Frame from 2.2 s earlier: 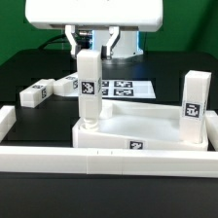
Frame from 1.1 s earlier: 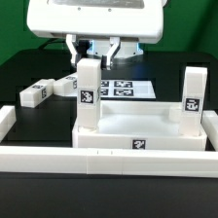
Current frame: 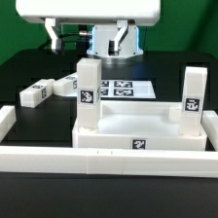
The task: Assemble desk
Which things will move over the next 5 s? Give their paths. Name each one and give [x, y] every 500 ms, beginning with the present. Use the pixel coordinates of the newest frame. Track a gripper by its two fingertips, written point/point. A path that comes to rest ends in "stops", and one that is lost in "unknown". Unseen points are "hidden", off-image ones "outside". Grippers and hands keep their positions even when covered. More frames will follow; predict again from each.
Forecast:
white desk leg: [89, 96] [89, 96] [89, 96] [88, 96] [85, 96] [83, 96] [85, 96] [90, 97] [95, 99] [100, 100] [101, 100]
white desk leg: [193, 102] [193, 102] [193, 102] [193, 102] [193, 102] [191, 102] [192, 101] [196, 98] [197, 95] [197, 93] [197, 93]
gripper: [63, 51]/[108, 54] [68, 65]/[112, 65] [75, 71]/[118, 68] [72, 70]/[117, 71] [63, 72]/[108, 73] [72, 74]/[92, 74] [73, 74]/[92, 74] [78, 74]/[94, 76] [89, 75]/[99, 78] [96, 75]/[102, 79] [89, 74]/[113, 81]

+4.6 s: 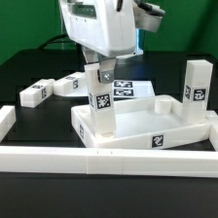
white desk leg: [101, 100] [101, 100] [101, 100] [101, 100] [101, 100] [101, 100] [105, 100] [114, 101] [119, 102] [121, 102] [122, 102]
white desk top: [139, 122] [139, 122] [139, 122] [139, 122] [139, 122] [138, 122] [137, 121] [135, 120] stops
white desk leg: [197, 93] [197, 93] [197, 93] [197, 93] [197, 93] [195, 93] [195, 91] [191, 86] [189, 84] stops
gripper: [95, 74]/[104, 80] [87, 74]/[115, 80] [81, 76]/[120, 78] [76, 78]/[121, 76] [79, 79]/[117, 75] [88, 78]/[108, 76] [93, 78]/[112, 78] [103, 78]/[119, 80] [114, 78]/[123, 82] [106, 77]/[132, 83] [100, 79]/[141, 81]

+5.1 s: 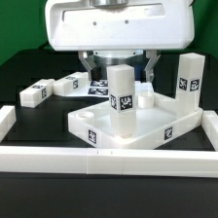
white desk leg: [122, 102] [122, 102] [122, 102] [123, 102] [124, 102] [130, 102] [143, 103] stops
white desk top: [135, 120] [135, 120] [135, 120] [135, 120] [136, 120] [138, 120] [143, 120] stops
white desk leg: [189, 84] [189, 84] [189, 84] [189, 84] [189, 83] [191, 83] [195, 82] stops
gripper: [99, 79]/[141, 80] [97, 82]/[142, 79] [106, 81]/[132, 79] [109, 81]/[129, 79] [110, 80]/[129, 80] [126, 80]/[139, 83] [133, 80]/[143, 84] [122, 79]/[155, 85] [120, 82]/[164, 83] [120, 84]/[164, 82] [130, 85]/[157, 83]

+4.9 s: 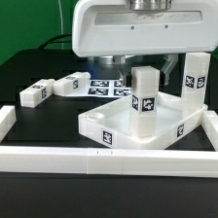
white desk leg: [144, 103] [144, 103] [150, 103] [156, 104] [163, 104] [170, 104] [173, 105] stops
white desk top: [143, 120] [142, 120] [142, 119] [144, 119] [147, 119] [150, 119] stops
white desk leg: [195, 82] [194, 82] [191, 80] [190, 79] [192, 79] [194, 78] stops
gripper: [130, 85]/[157, 83] [134, 84]/[154, 84] [140, 83]/[160, 85] [148, 83]/[163, 87] [165, 83]/[174, 88] [159, 81]/[182, 90] [151, 84]/[192, 90] [148, 87]/[193, 88] [151, 88]/[194, 87] [162, 87]/[182, 87] [164, 87]/[184, 89]

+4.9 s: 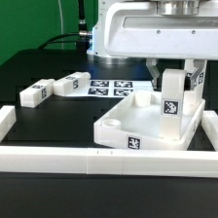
white desk leg: [172, 105] [175, 105] [185, 105] [192, 105] [192, 105] [192, 105] [191, 105] [190, 105] [188, 105] [184, 104] [175, 103]
white desk top: [151, 120] [153, 120] [156, 121] [159, 121] [159, 121] [159, 121] [158, 121] [158, 121] [156, 120] [156, 120] [154, 118]
white desk leg: [194, 78] [195, 77] [192, 76] [190, 76] [190, 76] [190, 76] [191, 76] [191, 76] [193, 76] [194, 76] [199, 77]
gripper: [163, 87]/[183, 88] [168, 87]/[186, 90] [182, 86]/[194, 90] [189, 85]/[198, 90] [177, 84]/[212, 91] [171, 85]/[216, 88] [170, 87]/[216, 87] [171, 89]/[206, 87] [179, 88]/[198, 88] [180, 87]/[200, 88] [168, 85]/[186, 89]

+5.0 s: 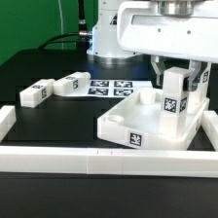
gripper: [168, 85]/[186, 89] [158, 84]/[191, 91] [161, 79]/[201, 86] [148, 57]/[187, 59] [126, 58]/[166, 59] [109, 72]/[147, 74] [96, 93]/[132, 97] [93, 105]/[128, 110] [90, 105]/[125, 109] [93, 104]/[128, 108] [101, 103]/[136, 107]

